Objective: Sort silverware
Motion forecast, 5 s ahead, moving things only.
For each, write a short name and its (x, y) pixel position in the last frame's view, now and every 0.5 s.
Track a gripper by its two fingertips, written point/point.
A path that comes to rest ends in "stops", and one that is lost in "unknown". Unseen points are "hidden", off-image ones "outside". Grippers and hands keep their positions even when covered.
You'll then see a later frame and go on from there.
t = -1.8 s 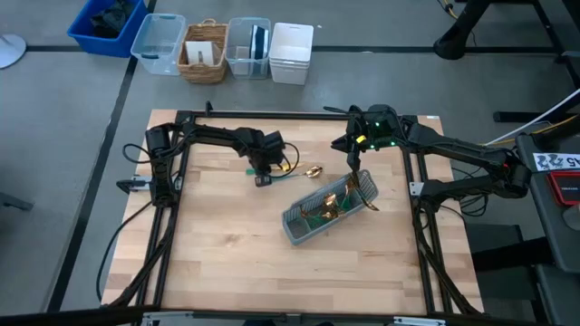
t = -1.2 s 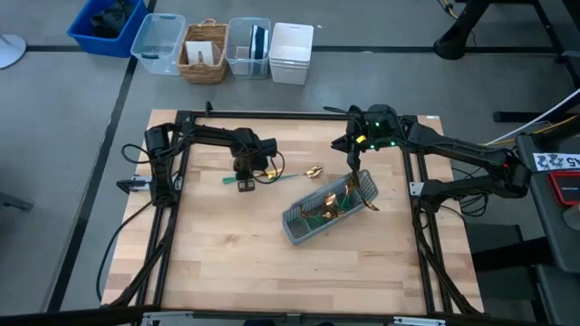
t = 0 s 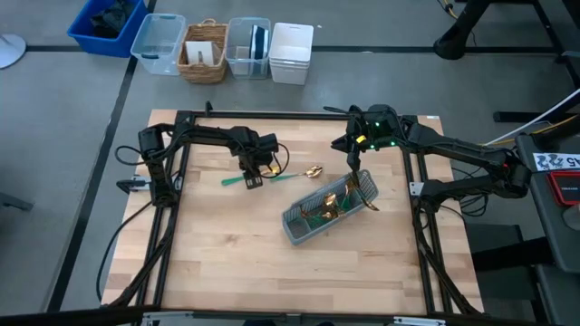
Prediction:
gold knife with green handle: (250, 177) (250, 176) (250, 175) (251, 174) (252, 172) (256, 168) (262, 162) (267, 156) (273, 149) stops
robot's left gripper: (251, 170)/(252, 176) (248, 173)/(250, 178) (249, 175)/(249, 176) (249, 175)/(250, 176) (251, 173)/(251, 174) (254, 169)/(255, 170) (264, 157)/(264, 159) (269, 152)/(270, 153) stops
robot's right gripper: (332, 147)/(332, 144) (332, 147)/(332, 143) (332, 147)/(332, 144) (332, 147)/(332, 144) (332, 147)/(332, 144) (332, 147)/(332, 143) (332, 147)/(332, 144) (332, 147)/(332, 143) (329, 138)/(330, 135) (314, 135)/(315, 133) (304, 133)/(306, 131)

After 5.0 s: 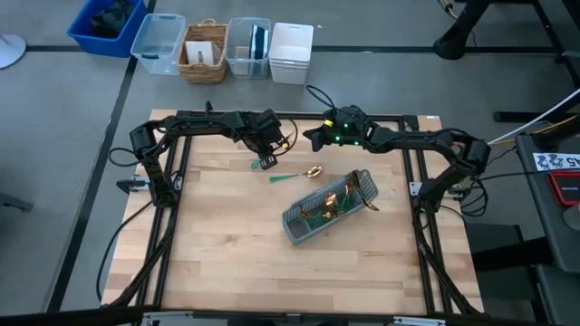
robot's right gripper: (304, 133)/(306, 132) (302, 131)/(304, 130) (300, 135)/(302, 134) (296, 138)/(298, 137) (293, 135)/(295, 134) (293, 139)/(295, 138) (295, 138)/(297, 137) (294, 135)/(297, 134) (290, 137)/(291, 136) stops

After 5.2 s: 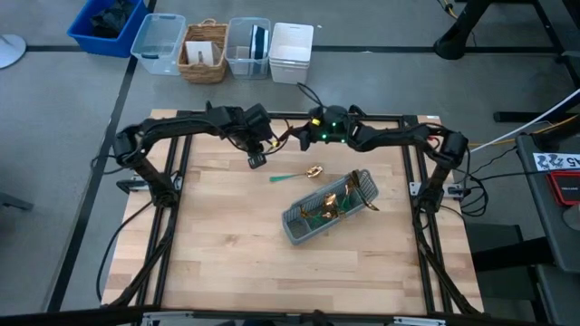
gold knife with green handle: (275, 145) (295, 139) (353, 141) (372, 150) (374, 160) (367, 178) (366, 183) stops
robot's left gripper: (262, 149)/(263, 151) (251, 151)/(252, 153) (255, 151)/(255, 153) (259, 148)/(260, 150) (259, 148)/(260, 150) (259, 148)/(260, 150) (261, 152)/(262, 154) (285, 167)/(285, 169) (298, 169)/(298, 174) (301, 171)/(301, 178) (300, 175)/(300, 176)
robot's right gripper: (288, 132)/(288, 132) (307, 121)/(307, 121) (367, 109)/(367, 109) (386, 131)/(386, 131) (379, 142)/(379, 142) (366, 162)/(366, 162) (368, 169)/(371, 165) (367, 168)/(371, 163) (366, 163)/(370, 157) (363, 160)/(367, 155) (361, 158)/(364, 152)

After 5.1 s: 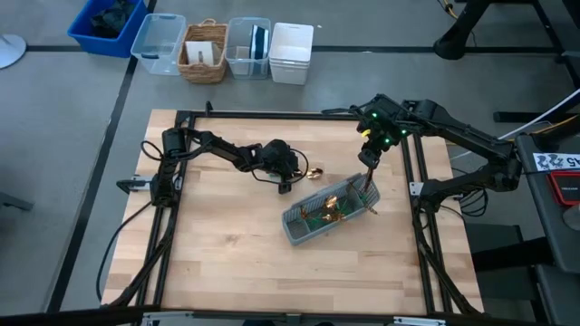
gold spoon with green handle: (297, 175) (295, 160) (297, 149) (300, 139) (302, 134) (302, 135) (303, 136) (312, 139) (328, 142) (343, 179) (340, 200)
robot's left gripper: (300, 175)/(300, 176) (301, 162)/(301, 163) (301, 139)/(301, 140) (308, 132)/(308, 132) (309, 130)/(309, 131) (310, 133)/(310, 133) (309, 134)/(310, 134) (309, 131)/(310, 135) (289, 138)/(290, 141) (287, 138)/(288, 141) (296, 155)/(297, 158)
robot's right gripper: (360, 157)/(363, 151) (355, 153)/(358, 146) (340, 130)/(344, 124) (328, 122)/(332, 118) (322, 127)/(327, 123) (312, 126)/(316, 123) (312, 127)/(313, 126) (319, 127)/(320, 126) (337, 125)/(337, 124) (361, 165)/(360, 163) (347, 193)/(347, 191)

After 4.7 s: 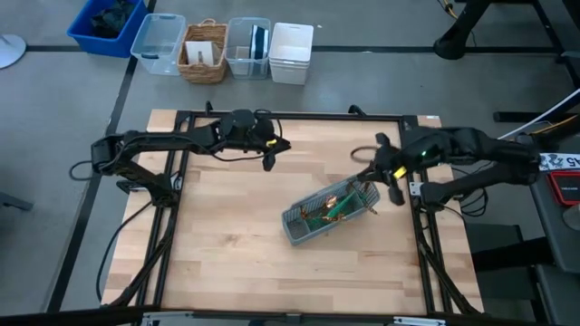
gold spoon with green handle: (348, 197) (334, 202) (322, 207) (320, 207) stops
robot's left gripper: (290, 143)/(291, 146) (298, 161)/(299, 165) (299, 171)/(299, 175) (300, 170)/(299, 174) (280, 160)/(280, 165) (237, 165)/(237, 170) (225, 169)/(225, 173) (229, 173)/(229, 177) (232, 178)/(232, 181) stops
robot's right gripper: (359, 178)/(359, 177) (339, 197)/(339, 195) (330, 198)/(330, 196) (330, 183)/(330, 182) (323, 184)/(322, 181) (329, 169)/(329, 165) (370, 160)/(371, 157) (388, 166)/(388, 163) (382, 187)/(382, 184) (369, 193)/(369, 190) (365, 196)/(365, 193)

